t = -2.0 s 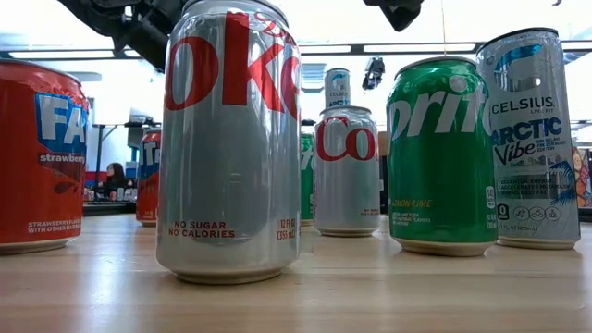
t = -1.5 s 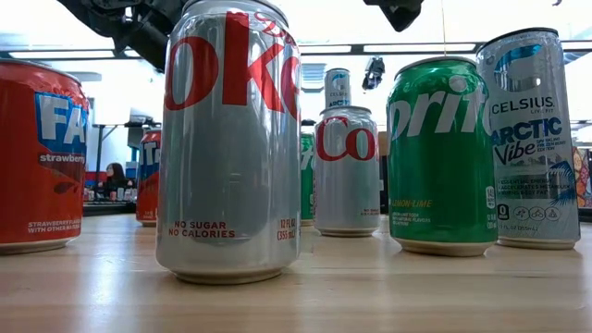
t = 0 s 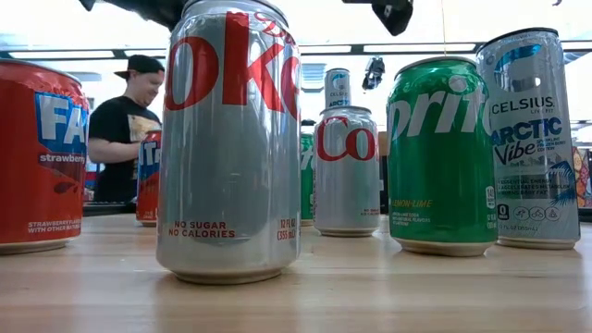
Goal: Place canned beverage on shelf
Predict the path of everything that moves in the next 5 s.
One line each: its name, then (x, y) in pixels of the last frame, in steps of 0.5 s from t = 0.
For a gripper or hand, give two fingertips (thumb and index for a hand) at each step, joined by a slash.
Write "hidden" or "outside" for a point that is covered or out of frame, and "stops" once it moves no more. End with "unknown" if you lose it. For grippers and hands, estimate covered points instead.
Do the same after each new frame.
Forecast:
robot's left gripper: (242, 34)/(242, 34) outside (224, 0)/(224, 0) outside outside outside outside outside (230, 2)/(230, 2) stops
robot's right gripper: outside (318, 28)/(318, 28) (338, 35)/(338, 35) (375, 23)/(375, 24) (460, 17)/(460, 17) (480, 0)/(480, 0) (385, 40)/(385, 40) (342, 47)/(342, 47) (338, 55)/(338, 55) (344, 75)/(344, 76) (338, 67)/(343, 85)

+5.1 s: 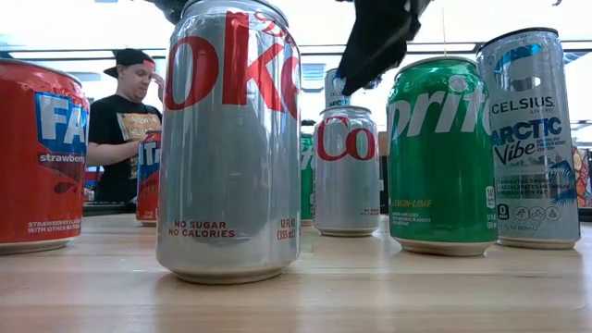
silver Diet Coke can: (347, 171) (347, 171) (346, 171) (338, 113) (309, 47) (299, 49) (295, 76) (288, 79) (284, 75) (280, 70) hidden
robot's left gripper: (231, 3)/(231, 3) (231, 5)/(231, 5) (232, 6)/(232, 6) outside outside outside outside outside (252, 27)/(253, 23) (266, 48)/(275, 46) (271, 54)/(279, 53)
robot's right gripper: (340, 77)/(344, 95) (343, 126)/(346, 136) (338, 138)/(341, 144) (330, 82)/(335, 98) outside/(304, 12) (301, 35)/(311, 49) (293, 59)/(303, 69) (287, 64)/(295, 72) (284, 58)/(292, 66) (277, 35)/(284, 47) (271, 25)/(278, 38)

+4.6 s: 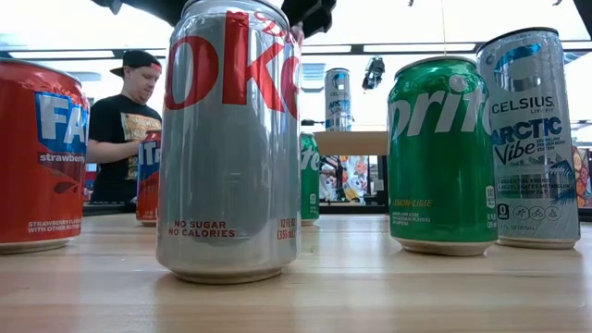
robot's left gripper: (269, 51)/(277, 50) (272, 54)/(279, 53) (270, 60)/(281, 52) (271, 55)/(280, 50) (273, 42)/(282, 32) outside outside outside (268, 1)/outside (265, 19)/(270, 5) (266, 18)/(271, 4)
robot's right gripper: (275, 31)/(281, 44) (271, 26)/(278, 38) (257, 14)/(266, 28) (253, 10)/(263, 25) outside/(269, 10) outside outside outside outside outside outside

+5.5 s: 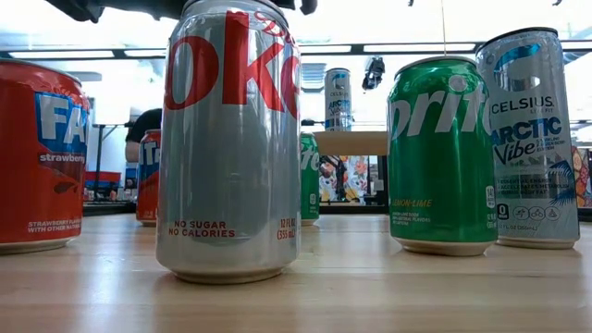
human hand on the left: outside outside outside outside outside (161, 141)/(169, 141) (153, 136)/(161, 133) (150, 133)/(159, 129) (147, 131)/(155, 127) (145, 131)/(153, 127) (144, 133)/(152, 130)
robot's left gripper: (265, 17)/outside (241, 5)/outside (213, 4)/(224, 4) (196, 2)/(207, 6) (192, 8)/(203, 12) (192, 8)/(203, 12) (192, 8)/(203, 12) (193, 8)/(203, 12) (193, 10)/(204, 14) stops
robot's right gripper: outside outside/(269, 2) (268, 39)/(288, 54) (266, 63)/(288, 75) (270, 69)/(294, 79) (270, 77)/(295, 86) (270, 79)/(296, 88) (270, 77)/(298, 86) (267, 41)/(294, 51) (277, 39)/(291, 46) (291, 63)/(291, 63)

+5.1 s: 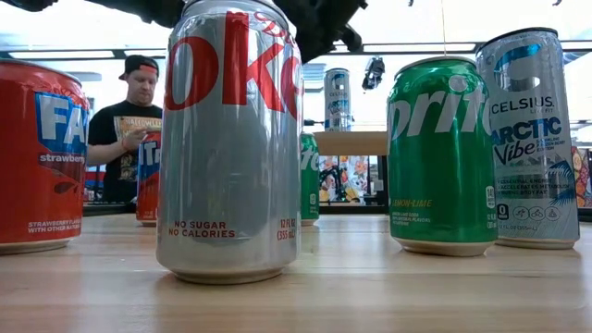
human hand on the left: (143, 133)/(152, 130) (143, 133)/(152, 130) (143, 133)/(152, 130) (142, 111)/(149, 107) (146, 96)/(152, 91) (145, 132)/(153, 129) (143, 136)/(152, 134) stops
robot's right gripper: (291, 66)/(291, 66) (295, 81)/(295, 81) (289, 76)/(289, 76) (294, 74)/(294, 74) (291, 79)/(291, 79) (291, 75)/(291, 75) (287, 69)/(287, 69) (285, 66)/(285, 66) (280, 56)/(280, 56) (277, 69)/(277, 69) (278, 76)/(278, 76)

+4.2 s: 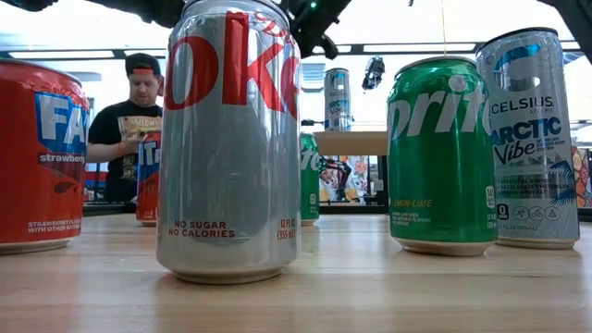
robot's left gripper: (196, 13)/(206, 18) (196, 13)/(206, 18) (195, 13)/(206, 18) (195, 13)/(206, 18) (196, 12)/(206, 17) (197, 11)/(207, 16) (197, 12)/(207, 15) (224, 4)/outside (266, 44)/(271, 42) (278, 84)/(279, 84) (278, 95)/(278, 95)
robot's right gripper: (277, 64)/(277, 64) (277, 70)/(277, 70) (281, 77)/(281, 77) (280, 64)/(280, 64) (294, 69)/(294, 69) (285, 85)/(285, 85) (285, 72)/(285, 72) (318, 66)/(318, 66) (350, 52)/(351, 52) (373, 80)/(373, 80) (369, 85)/(369, 85)

